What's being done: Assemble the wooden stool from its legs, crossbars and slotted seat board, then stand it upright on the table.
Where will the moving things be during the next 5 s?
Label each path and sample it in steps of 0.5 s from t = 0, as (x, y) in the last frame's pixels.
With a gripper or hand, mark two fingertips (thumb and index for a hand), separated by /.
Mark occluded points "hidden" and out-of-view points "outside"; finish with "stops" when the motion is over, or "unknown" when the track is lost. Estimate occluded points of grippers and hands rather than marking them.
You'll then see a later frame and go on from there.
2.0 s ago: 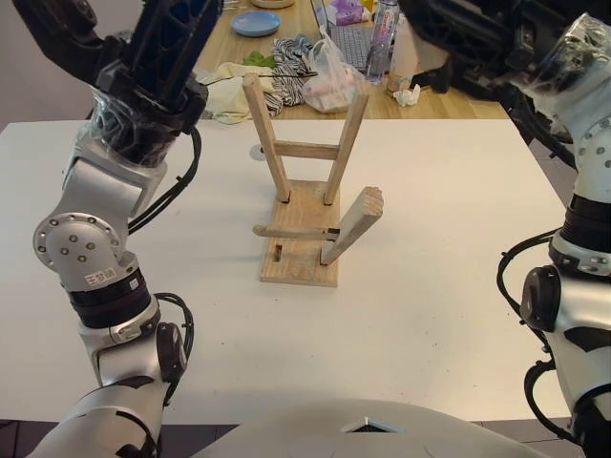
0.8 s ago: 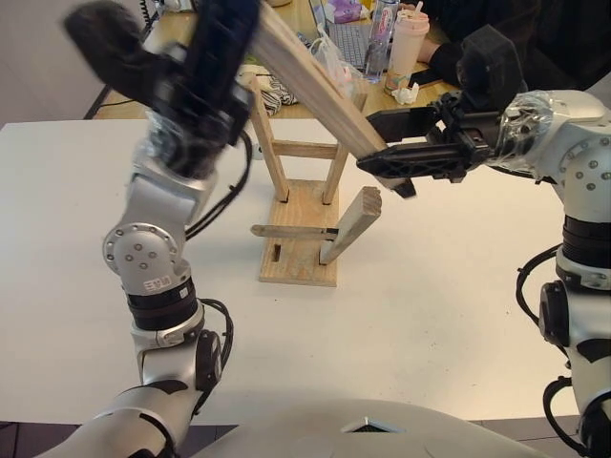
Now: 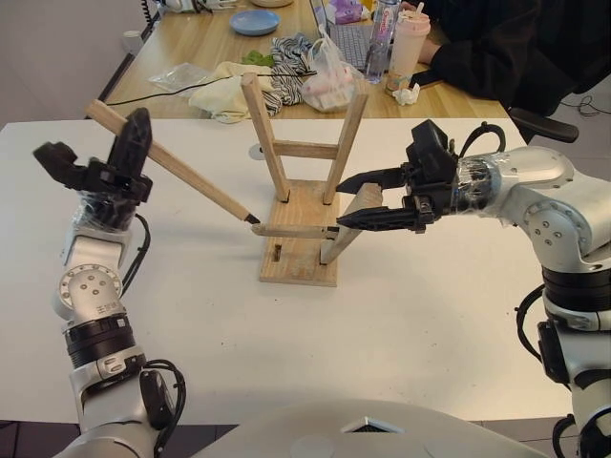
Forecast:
wooden stool leg with black tip: (171, 162) (229, 201) (221, 224) (224, 216) (227, 211) (232, 213) (238, 217) (242, 218) (252, 218) (263, 215) (274, 211)
wooden stool body (seat board with legs and crossbars): (307, 196) (309, 196) (312, 198) (311, 198) (308, 198) (305, 199) (308, 199) (309, 199) (315, 198) (322, 193) (329, 189)
black smartphone: (425, 78) (425, 78) (427, 85) (426, 85) (424, 87) (423, 91) (426, 94) (428, 94) (432, 94) stops
left gripper: (144, 108)/(136, 124) (221, 156)/(213, 150) (221, 224)/(218, 201) (222, 219)/(222, 196) (224, 217)/(226, 194) (230, 222)/(230, 198) (238, 228)/(238, 203) (245, 228)/(244, 204) (260, 232)/(256, 208) (277, 228)/(272, 201) (294, 224)/(287, 195)
right gripper: (336, 220)/(335, 189) (342, 216)/(341, 185) (346, 221)/(345, 190) (343, 223)/(342, 191) (338, 224)/(337, 192) (334, 224)/(333, 193) (335, 224)/(335, 192) (337, 223)/(337, 191) (336, 224)/(338, 195) (328, 219)/(331, 201) (320, 213)/(325, 208)
human hand on the left: outside (405, 9)/(398, 9) outside outside (403, 22)/(396, 22) (381, 7)/(372, 7) (394, 11)/(385, 14) (396, 10)/(388, 13) (400, 10)/(392, 13) stops
human hand on the right: (412, 40)/(403, 45) (420, 13)/(412, 8) outside outside (425, 48)/(417, 53) (418, 63)/(411, 69) (407, 54)/(398, 59) (409, 50)/(400, 54) (413, 50)/(403, 54) stops
white five-fingered robot hand: (234, 7)/(238, 1) (235, 10)/(238, 3) (240, 14)/(243, 9) (238, 15)/(242, 9) (234, 16)/(238, 10) (231, 17)/(235, 11) (235, 19)/(239, 13) (238, 19)/(242, 13) (242, 18)/(246, 12) stops

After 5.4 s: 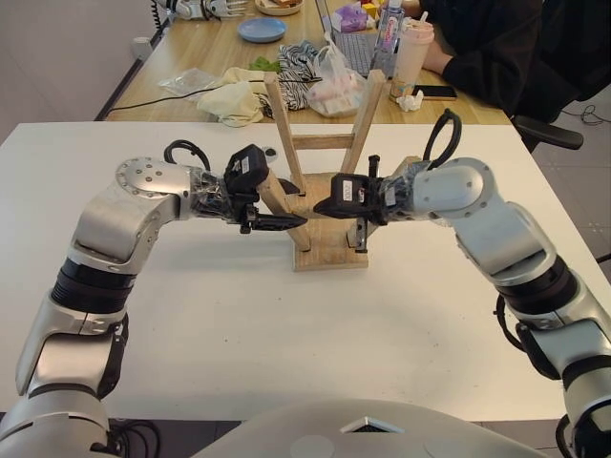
wooden stool leg with black tip: (283, 209) (283, 210) (284, 209) (280, 210) (266, 209) (256, 183) (247, 156) (269, 115) (276, 130) (275, 128) (271, 145)
wooden stool body (seat board with legs and crossbars): (335, 185) (335, 186) (335, 186) (325, 186) (305, 184) (305, 180) (305, 175) (323, 164) (327, 177) (327, 175) (322, 184)
left gripper: (307, 220)/(300, 190) (304, 220)/(297, 190) (304, 218)/(297, 188) (297, 222)/(287, 191) (276, 232)/(262, 200) (262, 196)/(248, 174) (248, 160)/(235, 148) (266, 147)/(257, 146) (231, 193)/(221, 190) (281, 217)/(266, 199) (276, 220)/(264, 210)
right gripper: (313, 209)/(320, 213) (314, 186)/(320, 191) (310, 188)/(316, 192) (298, 213)/(305, 216) (288, 217)/(295, 220) (291, 221)/(298, 222) (294, 225)/(301, 224) (252, 222)/(261, 219) (321, 268)/(324, 259) (355, 219)/(376, 203) (356, 222)/(372, 212)
white five-fingered robot hand: (243, 14)/(247, 9) (243, 16)/(247, 10) (243, 18)/(247, 12) (242, 18)/(245, 12) (237, 16)/(241, 11) (236, 13)/(240, 7) (235, 9)/(239, 4) (234, 6)/(238, 1) (232, 8)/(236, 2) (234, 7)/(238, 1) outside

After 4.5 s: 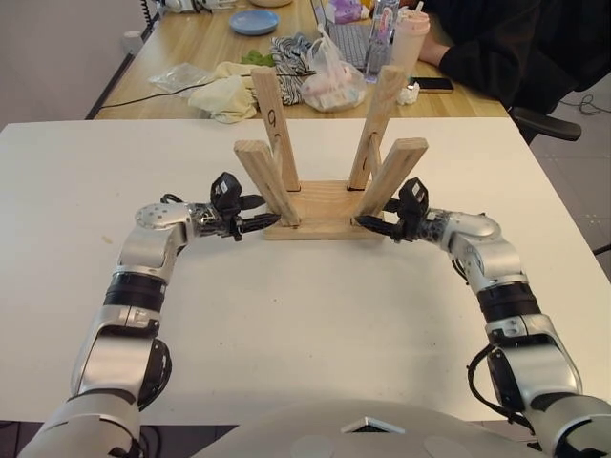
wooden stool leg with black tip: (275, 128) (271, 145) (268, 162) (269, 188) (271, 217) (271, 226) (270, 228) hidden hidden hidden (167, 113)
wooden stool body (seat board with legs and crossbars): (327, 175) (322, 184) (317, 194) (319, 212) (324, 233) (321, 237) (317, 238) (319, 214) (323, 182) (309, 148) (223, 100)
left gripper: (281, 217)/(266, 199) (276, 220)/(264, 210) (272, 224)/(261, 221) (252, 231)/(243, 224) (229, 240)/(220, 226) (241, 260)/(230, 242) (262, 283)/(247, 262) (266, 233)/(252, 225) (265, 166)/(253, 174) (246, 104)/(238, 126) (151, 65)/(156, 88)
right gripper: (355, 219)/(376, 203) (356, 222)/(372, 212) (356, 225)/(368, 221) (383, 231)/(390, 227) (416, 238)/(417, 233) (405, 258)/(410, 246) (382, 281)/(395, 261) (382, 233)/(395, 225) (388, 168)/(400, 176) (401, 112)/(407, 134) (443, 93)/(421, 119)

